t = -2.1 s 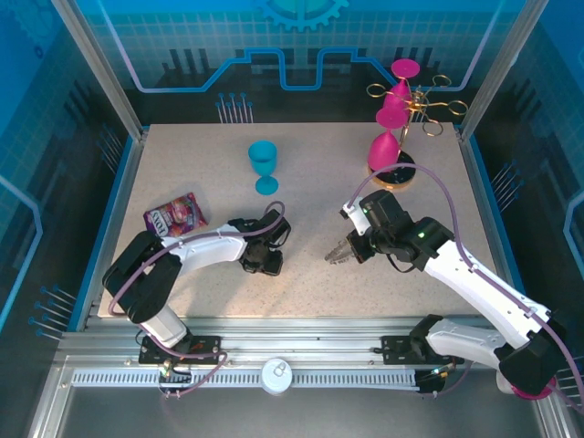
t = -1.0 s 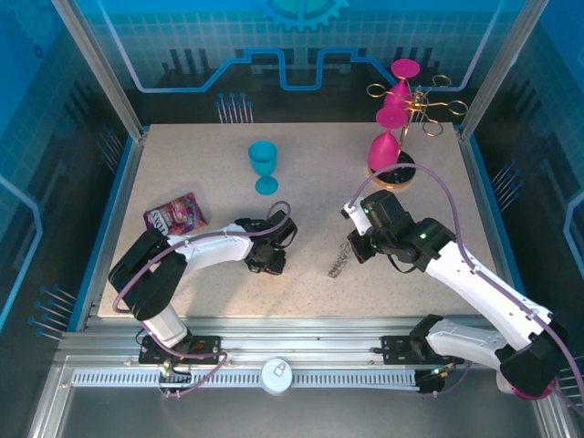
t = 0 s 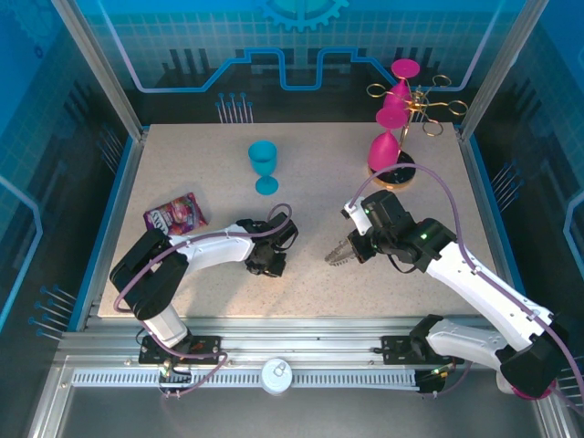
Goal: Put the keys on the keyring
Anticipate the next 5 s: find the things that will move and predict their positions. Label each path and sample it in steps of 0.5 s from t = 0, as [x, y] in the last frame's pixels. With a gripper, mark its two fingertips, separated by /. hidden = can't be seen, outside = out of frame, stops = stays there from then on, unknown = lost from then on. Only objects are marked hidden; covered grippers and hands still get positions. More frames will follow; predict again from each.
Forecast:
metal ring plate with keyrings: [343, 251] [341, 252] [341, 255] [345, 255] [342, 254] [338, 254] [326, 262] [308, 274] [304, 276] stops
robot's left gripper: [270, 270]/[273, 271] [270, 272]/[273, 272] [269, 273]/[272, 274] [268, 271]/[273, 273] [270, 271]/[271, 272] [273, 260]/[273, 260] [265, 245]/[265, 245] [276, 251]/[276, 251] [286, 255]/[286, 255] [290, 262]/[290, 262] [291, 262]/[291, 262]
robot's right gripper: [353, 237]/[353, 237] [353, 237]/[353, 237] [353, 237]/[353, 237] [353, 237]/[353, 237] [353, 237]/[353, 237] [351, 238]/[352, 238] [329, 245]/[329, 245] [310, 256]/[311, 256] [304, 261]/[304, 260] stops

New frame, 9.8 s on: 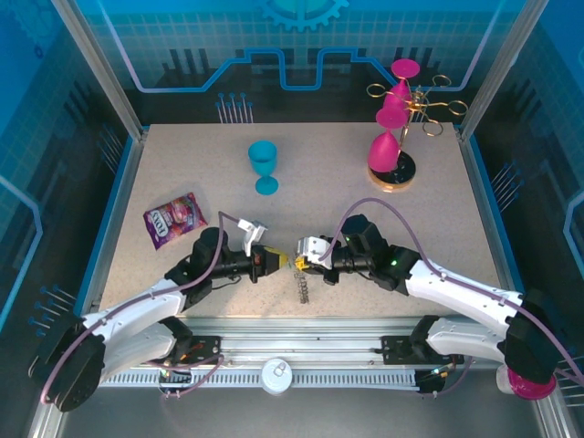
metal ring plate with keyrings: [301, 278] [294, 278] [287, 277] [285, 276] [279, 274] [275, 273] [275, 274] [277, 276] stops
key with green tag: [288, 263] [279, 259] [270, 255] [264, 249] [260, 244] [257, 240] stops
robot's left gripper: [286, 257]/[286, 257] [268, 251]/[268, 251] [270, 251]/[270, 251] [262, 242]/[262, 242] [256, 235]/[256, 235] [254, 233]/[254, 233] stops
robot's right gripper: [298, 263]/[298, 262] [292, 259]/[292, 259] [293, 264]/[293, 263] [307, 275]/[307, 274] [307, 277]/[307, 276] [303, 280]/[303, 280] [302, 282]/[302, 280] [305, 286]/[305, 282] stops

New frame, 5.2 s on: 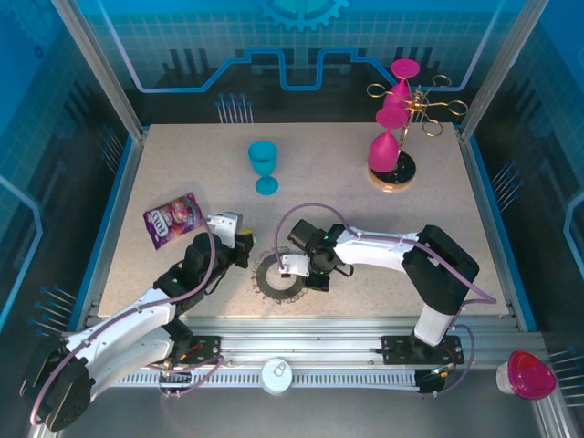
metal ring plate with keyrings: [281, 276] [279, 276] [289, 273] [311, 278] [300, 275] [297, 275] stops
key with green tag: [255, 239] [255, 241] [269, 253] [285, 262] [289, 262] [289, 264] [288, 263] [286, 262] [284, 261] [285, 263] [284, 266]
robot's left gripper: [250, 232]/[251, 232] [250, 232]/[250, 232] [267, 246]/[268, 247] [286, 255]/[286, 255] [290, 255]/[290, 255] [291, 258]/[291, 258] [291, 258]/[291, 258] [289, 254]/[289, 254] [287, 252]/[287, 252] [283, 256]/[283, 256] [276, 263]/[276, 264]
robot's right gripper: [309, 284]/[309, 283] [307, 281]/[307, 281] [307, 268]/[307, 267] [307, 259]/[307, 259] [301, 259]/[301, 259] [300, 260]/[300, 260] [298, 259]/[298, 258] [298, 258]/[299, 257] [296, 261]/[296, 260] [293, 262]/[293, 261] [287, 262]/[287, 261]

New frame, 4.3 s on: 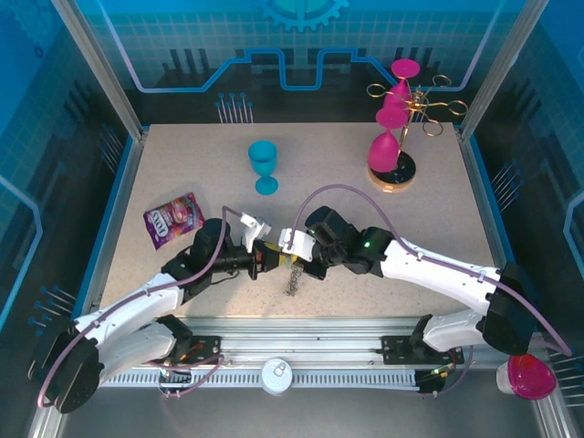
metal ring plate with keyrings: [295, 276] [293, 276] [291, 276] [289, 276] [294, 276] [298, 276] [302, 276] [306, 276] stops
key with green tag: [286, 262] [284, 265] [283, 268] [281, 271] [282, 271] [283, 270] [281, 268] [277, 265] [267, 260] [251, 254] [243, 251]
robot's left gripper: [286, 254]/[286, 254] [279, 262]/[279, 262] [277, 264]/[277, 264] [281, 265]/[281, 265] [282, 263]/[282, 263] [281, 264]/[281, 264] [281, 263]/[281, 263] [279, 260]/[279, 260] [266, 252]/[266, 252] [241, 245]/[241, 245] [238, 245]/[238, 245]
robot's right gripper: [295, 258]/[295, 258] [288, 262]/[288, 261] [287, 263]/[287, 263] [288, 264]/[288, 264] [289, 265]/[289, 265] [290, 266]/[290, 265] [290, 266]/[290, 265] [289, 267]/[289, 266] [287, 260]/[287, 259] [285, 266]/[285, 266] [283, 269]/[283, 269]

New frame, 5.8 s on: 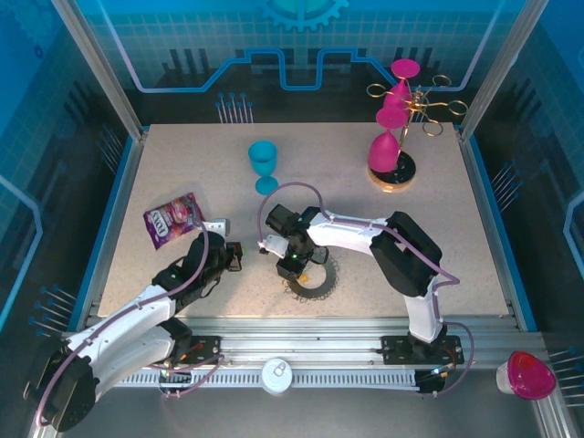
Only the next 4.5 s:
metal ring plate with keyrings: [312, 276] [312, 276] [313, 276] [312, 276] [307, 272] [297, 265] [287, 258] [283, 261] [279, 263] [276, 266]
key with green tag: [243, 252] [242, 252] [242, 251] [241, 250] [247, 246] [256, 243] [262, 242] [268, 251] [271, 256] [271, 255]
robot's left gripper: [237, 245]/[237, 245] [237, 244]/[237, 244] [236, 244]/[237, 244] [236, 244]/[236, 244] [245, 239]/[245, 239] [251, 235]/[251, 235] [260, 235]/[260, 235] [269, 246]/[269, 246] stops
robot's right gripper: [287, 277]/[289, 274] [286, 276]/[287, 274] [287, 278]/[288, 276] [288, 279]/[288, 279] [287, 262]/[287, 262] [286, 238]/[287, 238] [279, 239]/[279, 239] [280, 239]/[280, 239] [278, 246]/[278, 245] [278, 249]/[278, 249]

